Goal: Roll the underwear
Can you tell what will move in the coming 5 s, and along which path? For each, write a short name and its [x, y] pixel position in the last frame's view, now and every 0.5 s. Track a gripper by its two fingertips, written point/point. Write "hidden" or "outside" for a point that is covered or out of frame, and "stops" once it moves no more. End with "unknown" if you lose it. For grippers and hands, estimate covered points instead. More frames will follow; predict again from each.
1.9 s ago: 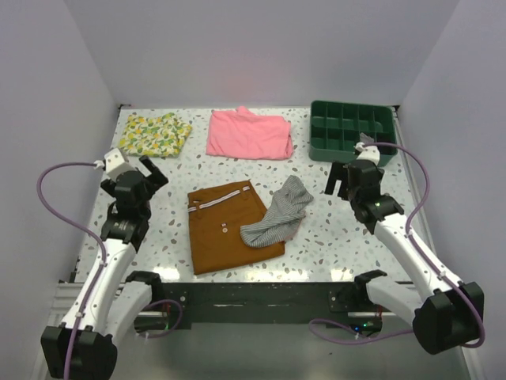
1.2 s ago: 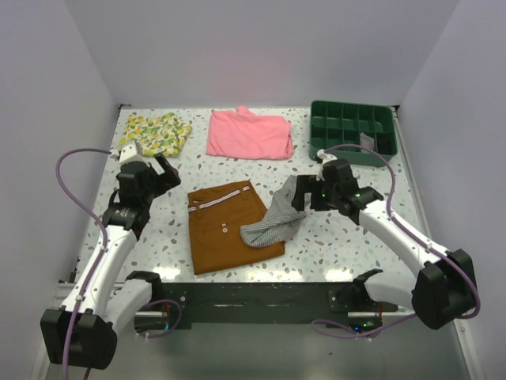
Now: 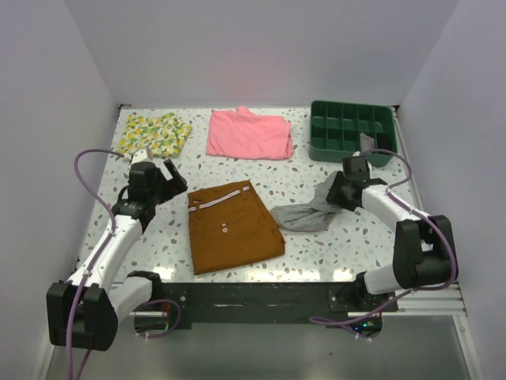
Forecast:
brown underwear with buttons: [232, 227] [232, 227] [232, 227] [234, 226] [209, 220] [185, 212] [157, 206] [137, 207] stops
robot's left gripper: [161, 192]/[184, 181] [192, 192]/[215, 187] [248, 231]/[272, 236] [248, 229]/[271, 227] [221, 222]/[241, 211] [194, 216]/[211, 199] [165, 213]/[180, 194] [146, 215]/[160, 195] [151, 199]/[166, 183] [149, 202]/[164, 185] [150, 181]/[167, 167]
robot's right gripper: [329, 200]/[340, 205] [325, 182]/[347, 190] [316, 188]/[338, 195] [313, 188]/[334, 195] [310, 187]/[331, 193] [304, 189]/[325, 195] [297, 190]/[318, 195] [293, 193]/[314, 198] [291, 194]/[312, 198] [302, 195]/[326, 198] [309, 213]/[331, 216]

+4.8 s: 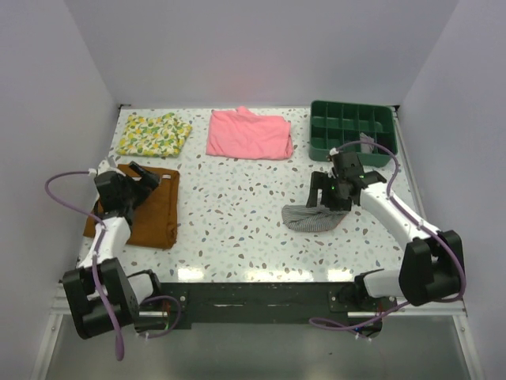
grey striped underwear: [321, 211] [321, 211] [321, 211] [321, 211] [321, 211] [321, 211] [323, 205] [317, 186] [304, 170] [292, 162] [273, 236]
robot's left gripper: [143, 193]/[159, 176] [190, 179]/[210, 171] [222, 183]/[247, 181] [227, 193]/[251, 193] [231, 195]/[255, 196] [231, 196]/[255, 197] [230, 195]/[254, 196] [211, 192]/[236, 189] [201, 194]/[228, 189] [195, 178]/[222, 173] [199, 185]/[226, 182]
robot's right gripper: [308, 205]/[329, 208] [312, 222]/[331, 227] [316, 224]/[322, 226] [308, 217]/[310, 217] [309, 202]/[333, 206] [316, 208]/[321, 209] [315, 204]/[315, 204] [307, 155]/[307, 155] [304, 132]/[304, 132] [304, 117]/[304, 117] [264, 247]/[265, 247]

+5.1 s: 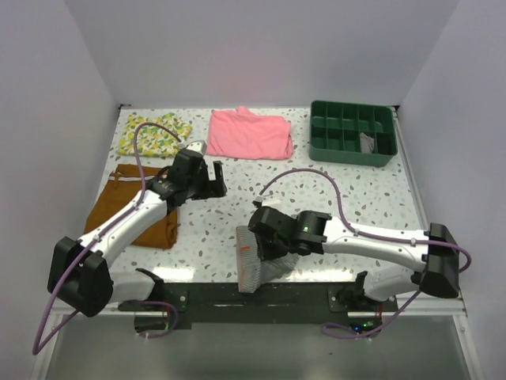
grey striped underwear: [270, 251] [270, 251] [270, 251] [270, 251] [267, 246] [289, 222] [294, 219] [293, 221] [291, 224] stops
robot's left gripper: [199, 191]/[225, 189] [205, 222]/[229, 218] [196, 225]/[222, 220] [195, 224]/[220, 218] [194, 223]/[219, 218] [198, 215]/[224, 211] [214, 204]/[239, 202] [199, 193]/[225, 189] [185, 199]/[211, 192] [190, 203]/[215, 198] [194, 202]/[219, 197]
robot's right gripper: [259, 253]/[266, 251] [278, 195]/[298, 192] [256, 226]/[273, 221] [252, 233]/[264, 228] [259, 222]/[260, 222] [300, 196]/[301, 196] [293, 211]/[297, 212] [279, 206]/[283, 206] [248, 226]/[251, 225] [267, 204]/[273, 204] [260, 211]/[273, 213]

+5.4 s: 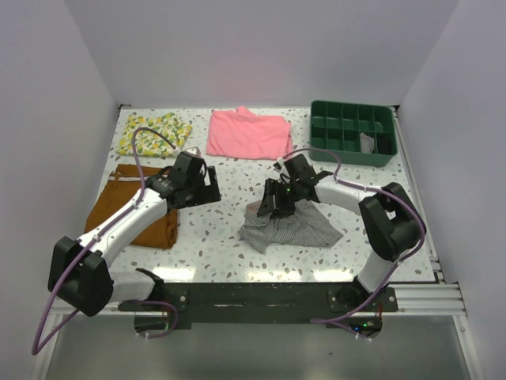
robot's left gripper: [194, 202]/[219, 197] [194, 203]/[219, 198] [186, 207]/[212, 201] [183, 209]/[209, 202] [200, 216]/[223, 212] [212, 219]/[230, 216] [219, 218]/[230, 217] stops
robot's right gripper: [258, 214]/[270, 217] [260, 216]/[262, 216] [233, 217]/[236, 217] [230, 208]/[238, 209] [279, 183]/[288, 184] [292, 189]/[301, 190] [300, 188]/[309, 190] [298, 183]/[306, 185] [298, 183]/[304, 185] [297, 184]/[305, 186] [303, 189]/[303, 189]

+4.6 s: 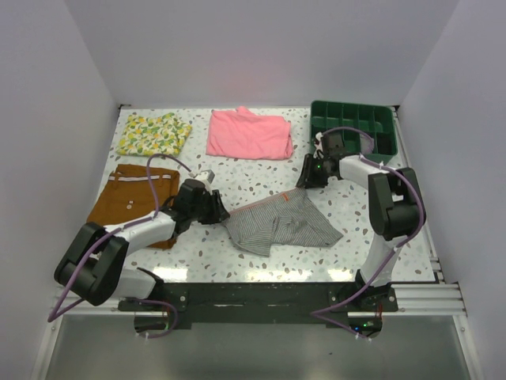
grey striped underwear: [281, 223] [281, 223] [279, 217] [263, 196] [264, 209] [267, 224] [267, 218] [266, 214] [266, 213] [265, 214] [264, 218]
robot's left gripper: [221, 216]/[229, 215] [223, 216]/[227, 216] [223, 209]/[223, 209] [213, 178]/[213, 178] [203, 191]/[203, 191] [212, 198]/[212, 198] [226, 182]/[226, 182] [217, 177]/[223, 177] [209, 163]/[228, 163] [221, 201]/[229, 200] [216, 214]/[222, 214]
robot's right gripper: [298, 185]/[305, 187] [303, 190]/[303, 190] [306, 181]/[306, 181] [316, 170]/[316, 170] [322, 184]/[322, 184] [317, 188]/[317, 188] [306, 175]/[306, 175] [305, 173]/[316, 175] [306, 166]/[312, 168] [296, 205]/[296, 205] [307, 227]/[307, 227]

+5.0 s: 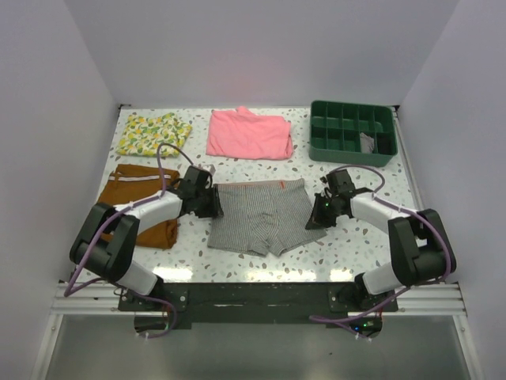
robot's left gripper: [216, 214]/[222, 214] [220, 183]/[231, 182] [223, 189]/[234, 187] [225, 192]/[235, 190] [224, 191]/[234, 190] [220, 167]/[243, 167] [216, 203]/[238, 202] [219, 200]/[241, 197] [222, 195]/[244, 192] [219, 189]/[243, 187] [254, 160]/[278, 160]
robot's right gripper: [307, 227]/[307, 227] [302, 191]/[302, 191] [294, 184]/[294, 184] [292, 186]/[292, 186] [289, 180]/[290, 180] [296, 161]/[302, 162] [298, 204]/[301, 205] [298, 208]/[300, 208] [307, 219]/[309, 219] [313, 203]/[322, 205] [325, 217]/[335, 222]

